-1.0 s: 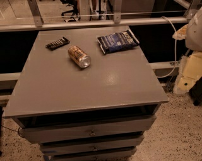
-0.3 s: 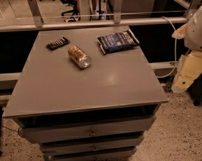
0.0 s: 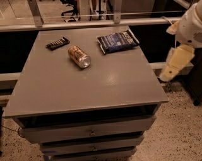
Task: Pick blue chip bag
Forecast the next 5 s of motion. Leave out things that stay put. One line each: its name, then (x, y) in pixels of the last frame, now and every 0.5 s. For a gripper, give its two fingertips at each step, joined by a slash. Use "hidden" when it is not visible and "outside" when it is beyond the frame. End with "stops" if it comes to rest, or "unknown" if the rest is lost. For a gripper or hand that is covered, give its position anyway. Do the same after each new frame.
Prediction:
blue chip bag: (118, 42) (118, 42) (118, 42) (118, 42) (118, 42) (118, 42) (117, 42) (116, 41) (113, 40) (115, 38) (120, 33)
robot gripper with yellow fingers: (163, 80)/(161, 76) (148, 67)/(146, 64) (142, 63)/(141, 60) (133, 60)/(132, 57) (126, 54)/(124, 52) (119, 53)/(119, 50) (116, 52)/(116, 48) (116, 48)/(116, 46) (117, 44)/(118, 42) (121, 40)/(121, 39) (128, 34)/(127, 33)

